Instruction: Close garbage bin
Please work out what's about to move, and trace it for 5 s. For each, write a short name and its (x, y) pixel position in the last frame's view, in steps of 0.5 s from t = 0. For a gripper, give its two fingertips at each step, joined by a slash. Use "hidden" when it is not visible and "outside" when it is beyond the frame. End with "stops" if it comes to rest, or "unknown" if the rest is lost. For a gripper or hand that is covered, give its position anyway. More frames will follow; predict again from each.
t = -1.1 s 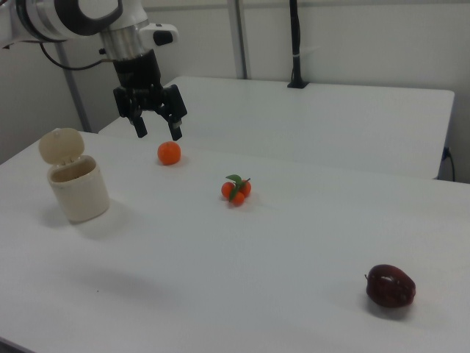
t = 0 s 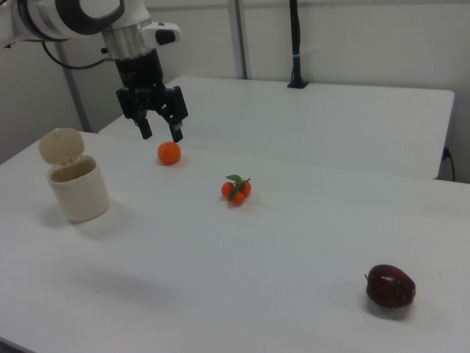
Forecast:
cream garbage bin lid: (62, 146) (62, 146) (62, 146) (62, 146) (62, 146) (62, 146) (62, 146) (65, 153) (68, 160) (70, 165) (73, 169)
gripper: (177, 139)/(148, 137) (164, 143)/(163, 143) (152, 136)/(152, 136) (110, 123)/(110, 123) (72, 113)/(72, 113) (58, 116)/(58, 116) (54, 123)/(54, 123) (58, 139)/(58, 139) (68, 154)/(68, 154) (74, 170)/(74, 171) (74, 170)/(74, 171)

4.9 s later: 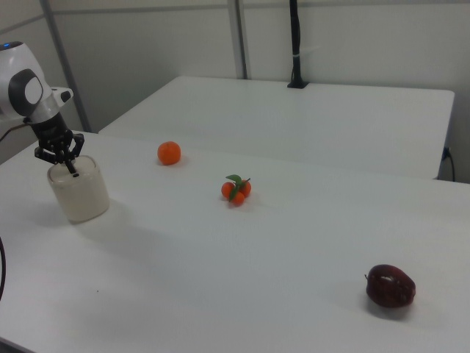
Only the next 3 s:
gripper: (74, 170)/(74, 171) (74, 171)/(74, 171) (74, 171)/(74, 171) (91, 164)/(90, 164) (131, 157)/(130, 157) (157, 150)/(156, 150) (170, 150)/(155, 149)

